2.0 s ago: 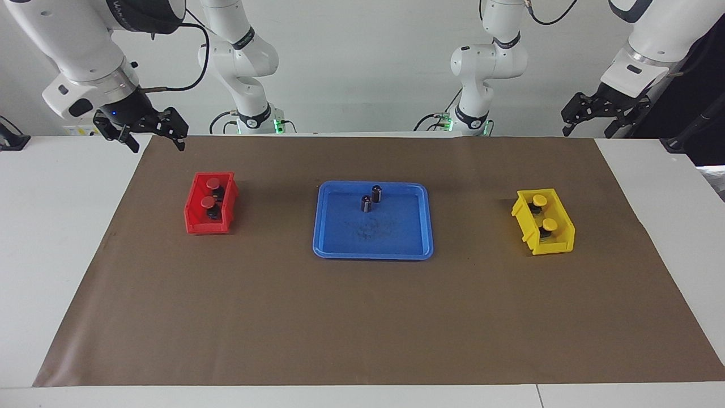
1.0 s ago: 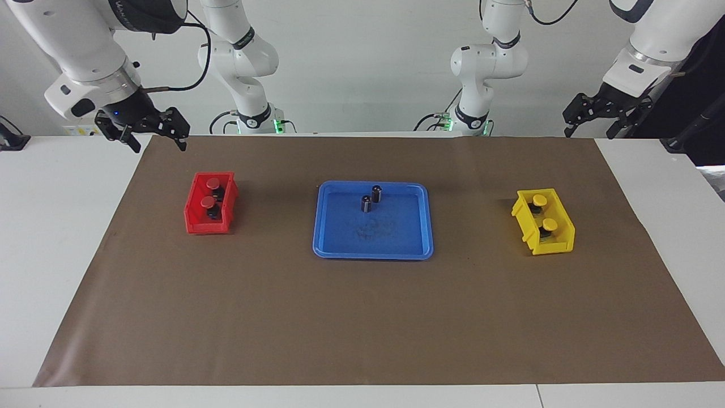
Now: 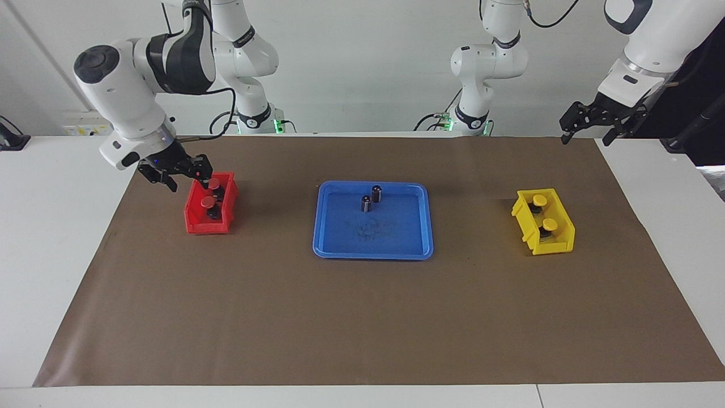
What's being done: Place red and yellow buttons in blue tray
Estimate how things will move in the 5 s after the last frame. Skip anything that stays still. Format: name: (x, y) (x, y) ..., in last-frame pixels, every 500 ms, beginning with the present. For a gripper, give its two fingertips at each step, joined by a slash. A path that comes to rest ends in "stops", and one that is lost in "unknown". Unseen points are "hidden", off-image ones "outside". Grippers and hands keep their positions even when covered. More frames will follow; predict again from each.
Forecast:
red push button: (211, 207) (211, 207) (211, 207) (211, 207) (211, 207) (211, 207) (211, 207) (211, 207) (211, 207) (210, 207) (198, 198)
robot's right gripper: (179, 192)/(208, 190) (194, 201)/(218, 200) (194, 203)/(216, 201) (199, 202)/(219, 199) (197, 203)/(217, 200) (194, 202)/(213, 200) (194, 203)/(214, 200) (196, 204)/(216, 201) (200, 206)/(219, 203) (203, 205)/(216, 203) (186, 194)/(201, 192)

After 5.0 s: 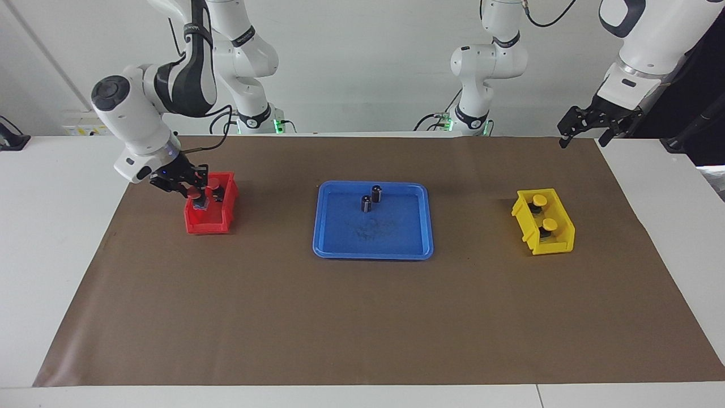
red push button: (197, 198) (258, 200) (351, 219) (369, 221) stops
yellow push button: (547, 229) (547, 229) (547, 229) (547, 229) (547, 229) (547, 229) (547, 229) (547, 229) (546, 227) (541, 222) (536, 216)
robot's left gripper: (565, 145)/(602, 144) (566, 146)/(603, 144) (565, 146)/(602, 146) (570, 146)/(607, 145) (568, 148)/(605, 147) (557, 181)/(592, 181) (553, 219)/(576, 217) (552, 226)/(573, 223) (545, 228)/(565, 225) (544, 227)/(560, 225) (553, 223)/(568, 221)
robot's right gripper: (186, 194)/(201, 192) (250, 196)/(267, 195) (346, 216)/(361, 216) (363, 218)/(377, 217) (364, 220)/(377, 219) (352, 219)/(377, 218) (242, 202)/(270, 200) (198, 179)/(222, 178) (200, 183)/(222, 183) stops

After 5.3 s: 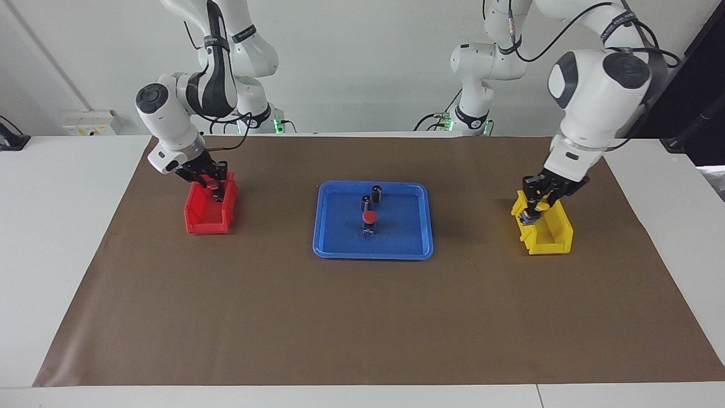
red push button: (215, 189) (210, 188) (215, 188) (253, 195) (301, 208) (325, 218) (336, 221) stops
yellow push button: (534, 213) (462, 220) (410, 225) (396, 227) stops
robot's left gripper: (533, 207)/(548, 205) (430, 209)/(444, 205) (406, 225)/(418, 222) (392, 225)/(404, 221) (389, 221)/(416, 212) (444, 203)/(477, 197) (532, 169)/(570, 169) (553, 148)/(591, 150) (556, 147)/(594, 150) (556, 163)/(593, 165) (549, 196)/(574, 196)
robot's right gripper: (206, 187)/(222, 186) (205, 187)/(218, 186) (192, 180)/(208, 179) (252, 190)/(268, 189) (304, 204)/(319, 203) (317, 215)/(332, 215) (329, 217)/(343, 217) (332, 217)/(348, 216) (305, 216)/(340, 215) (215, 176)/(255, 181) (152, 151)/(194, 156)

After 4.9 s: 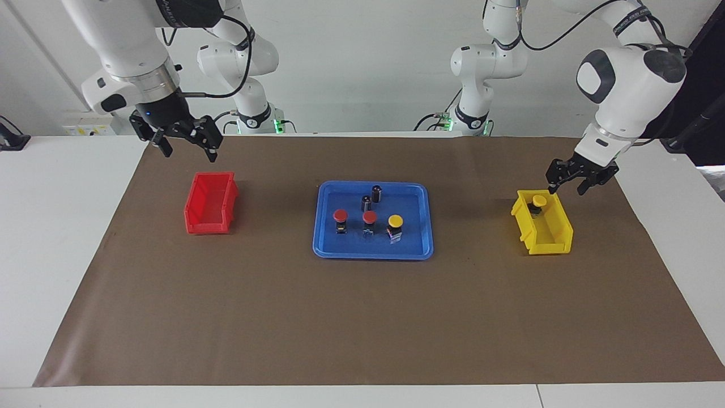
yellow push button: (537, 205) (537, 205) (537, 205) (537, 205) (540, 206) (538, 200) (498, 198) (426, 217) (416, 218) stops
robot's left gripper: (553, 192)/(580, 192) (538, 199)/(560, 198) (535, 205)/(555, 204) (533, 205)/(551, 204) (536, 205)/(548, 204) (564, 180)/(579, 180) (458, 203)/(473, 201) (420, 215)/(434, 213) (411, 215)/(425, 214) (411, 219)/(425, 218) (410, 217)/(441, 213)
robot's right gripper: (170, 154)/(211, 159) (127, 141)/(169, 145) (135, 135)/(176, 138) (133, 135)/(174, 138) (137, 136)/(177, 139) (139, 137)/(180, 140) (146, 138)/(187, 140) stops

